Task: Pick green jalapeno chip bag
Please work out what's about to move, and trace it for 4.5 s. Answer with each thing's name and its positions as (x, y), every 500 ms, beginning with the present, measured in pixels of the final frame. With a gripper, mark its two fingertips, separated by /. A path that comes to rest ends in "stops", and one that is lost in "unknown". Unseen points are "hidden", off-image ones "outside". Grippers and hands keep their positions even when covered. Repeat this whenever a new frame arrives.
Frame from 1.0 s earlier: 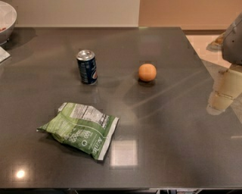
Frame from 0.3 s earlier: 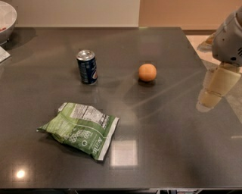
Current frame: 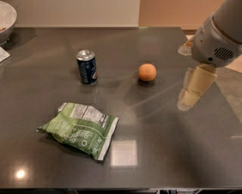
green jalapeno chip bag: (81, 129) (81, 129) (81, 129) (81, 129) (81, 129) (81, 128) (82, 126) (83, 117) (84, 106) (87, 90)
robot gripper with beige fingers: (183, 108)/(180, 51) (154, 113)/(152, 59) (128, 122)/(125, 68) (106, 131)/(102, 79) (93, 139)/(91, 89) (86, 143)/(85, 98) (86, 139)/(85, 106) (88, 125)/(88, 108) (92, 112)/(91, 103) (97, 96)/(97, 88)

